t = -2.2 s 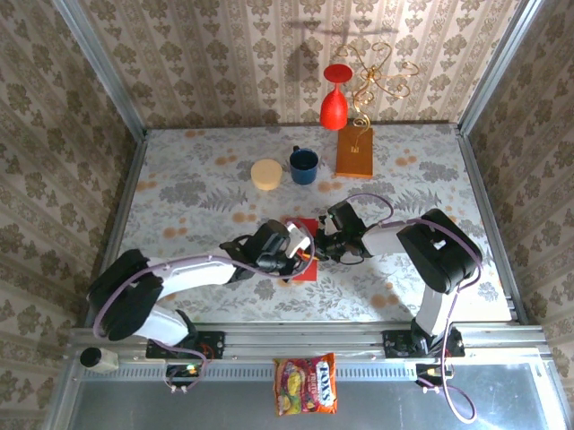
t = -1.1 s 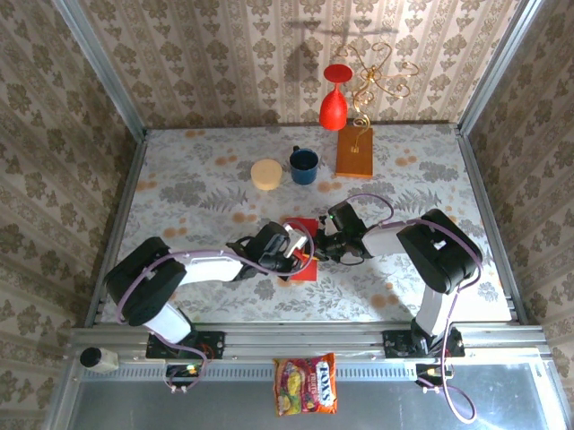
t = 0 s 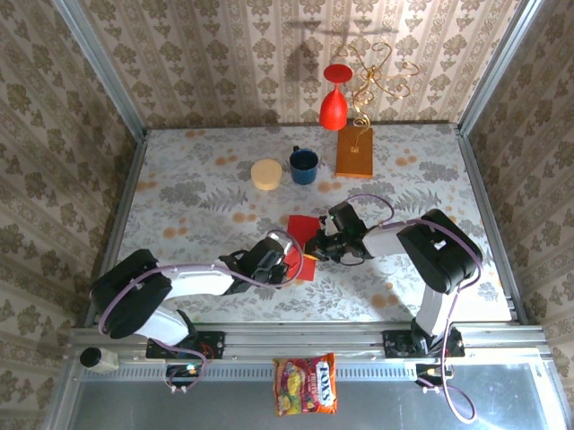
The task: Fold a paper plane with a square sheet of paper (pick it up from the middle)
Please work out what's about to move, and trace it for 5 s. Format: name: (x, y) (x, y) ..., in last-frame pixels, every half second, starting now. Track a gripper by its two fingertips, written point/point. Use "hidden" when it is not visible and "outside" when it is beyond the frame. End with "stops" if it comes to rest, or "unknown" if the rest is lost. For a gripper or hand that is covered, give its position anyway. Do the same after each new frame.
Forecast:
red sheet of paper: (301, 248) (301, 248) (302, 247) (303, 247) (304, 245) (305, 243) (307, 241) (309, 241) stops
robot's left gripper: (283, 267)/(283, 267) (285, 267)/(285, 267) (303, 272)/(303, 273) (293, 269)/(293, 269) (285, 265)/(285, 265) (275, 268)/(275, 268) (293, 257)/(293, 257) (299, 265)/(299, 265) (296, 264)/(296, 264) (304, 257)/(304, 257) (304, 255)/(305, 255)
robot's right gripper: (306, 254)/(306, 254) (306, 254)/(306, 254) (306, 254)/(306, 254) (307, 253)/(307, 253) (308, 254)/(308, 254) (310, 252)/(310, 252) (313, 249)/(313, 249) (313, 250)/(313, 250) (315, 250)/(315, 250) (314, 250)/(314, 250) (320, 241)/(324, 243)

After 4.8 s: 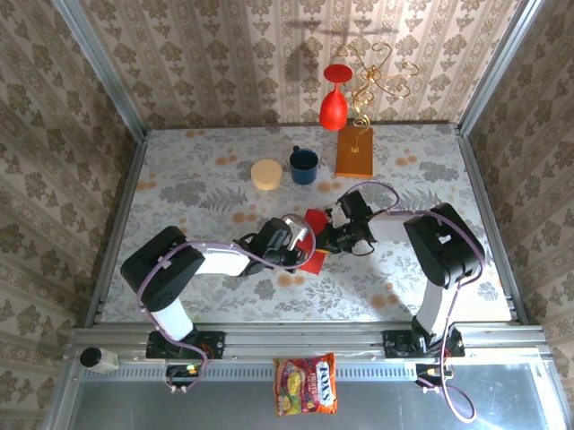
robot's left gripper: (304, 256)/(304, 256) (304, 256)/(304, 256) (299, 260)/(299, 260) (302, 259)/(302, 259) (297, 261)/(297, 261) (291, 267)/(291, 267) (267, 271)/(267, 271) (293, 243)/(293, 243) stops
robot's right gripper: (316, 249)/(317, 249) (332, 232)/(337, 235) (318, 247)/(318, 247) (305, 250)/(305, 250) (305, 251)/(305, 251) (306, 251)/(306, 251) (308, 248)/(308, 248) (308, 248)/(308, 248) (310, 247)/(313, 249) (322, 254)/(332, 259) (308, 245)/(317, 251)

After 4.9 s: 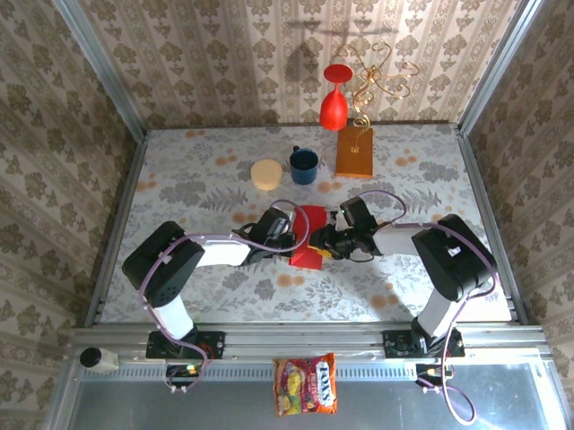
red sheet of paper: (309, 236) (309, 236) (308, 235) (307, 234) (308, 235) (308, 235) (322, 224) (348, 232) (346, 245) (337, 247) (337, 247)
robot's left gripper: (293, 241)/(293, 241) (293, 241)/(293, 241) (293, 241)/(293, 241) (294, 241)/(294, 241) (294, 241)/(294, 241) (294, 241)/(294, 241) (285, 244)/(285, 244) (266, 234)/(266, 234) (258, 232)/(258, 232) (251, 231)/(252, 231) (271, 228)/(271, 228)
robot's right gripper: (309, 246)/(318, 252) (315, 241)/(326, 247) (318, 239)/(330, 244) (303, 239)/(313, 242) (310, 235)/(320, 240) (311, 236)/(316, 240) (322, 236)/(322, 236) (359, 223)/(359, 223) (336, 245)/(337, 244) (312, 242)/(326, 240) (344, 251)/(347, 253)

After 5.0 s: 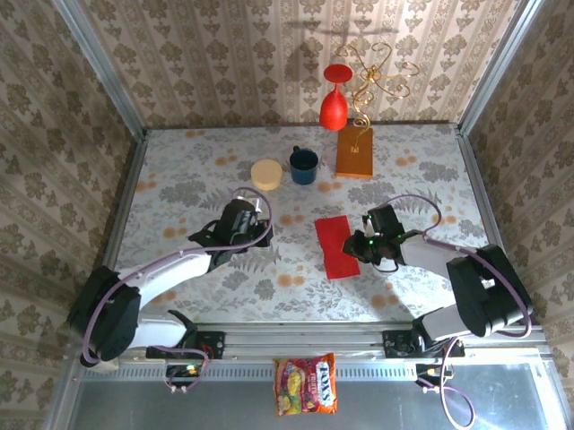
red sheet of paper: (337, 247) (326, 249) (314, 250) (306, 251) (304, 250) (302, 250) (300, 250) (300, 249) (300, 246) stops
robot's left gripper: (270, 228)/(270, 228) (288, 226)/(288, 226) (304, 240)/(305, 240) (295, 246)/(295, 246) (292, 244)/(292, 244) (291, 244)/(292, 244) (288, 242)/(288, 242) (281, 233)/(282, 233) (275, 229)/(275, 229) (279, 225)/(279, 225) (289, 259)/(290, 259)
robot's right gripper: (344, 251)/(348, 253) (323, 253)/(325, 254) (313, 255)/(316, 257) (315, 259)/(316, 259) (312, 259)/(313, 260) (293, 270)/(293, 270) (298, 274)/(298, 274) (299, 272)/(299, 272) (305, 249)/(305, 249) (316, 254)/(316, 254) (318, 256)/(318, 256)

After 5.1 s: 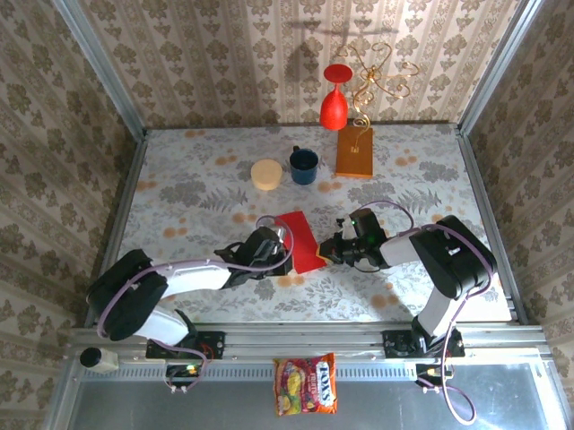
robot's left gripper: (290, 261)/(291, 261) (286, 262)/(297, 260) (288, 252)/(300, 248) (291, 246)/(291, 246) (286, 247)/(286, 247) stops
robot's right gripper: (318, 256)/(318, 256) (318, 255)/(318, 255) (318, 255)/(318, 255) (319, 257)/(319, 257) (304, 251)/(317, 250) (293, 284)/(309, 272) (290, 283)/(303, 269) (297, 275)/(297, 274) (292, 280)/(304, 268) (294, 274)/(302, 266) (298, 271)/(298, 271)

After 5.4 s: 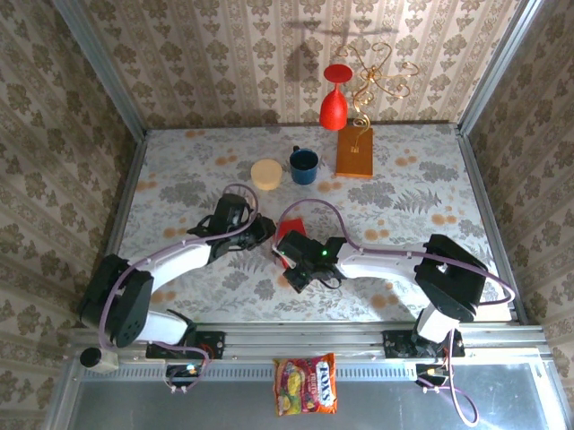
robot's left gripper: (274, 231)/(276, 229) (288, 230)/(288, 230) (288, 237)/(288, 236) (290, 236)/(290, 236) (291, 235)/(291, 235) (292, 235)/(292, 235) (282, 224)/(282, 224) (283, 250)/(283, 250) stops
robot's right gripper: (293, 276)/(293, 276) (291, 280)/(291, 280) (293, 266)/(293, 266) (298, 265)/(298, 265) (299, 262)/(299, 262) (301, 264)/(301, 264) (301, 264)/(301, 264) (301, 264)/(301, 264) (301, 264)/(301, 264) (299, 265)/(304, 262) (300, 262)/(307, 259)

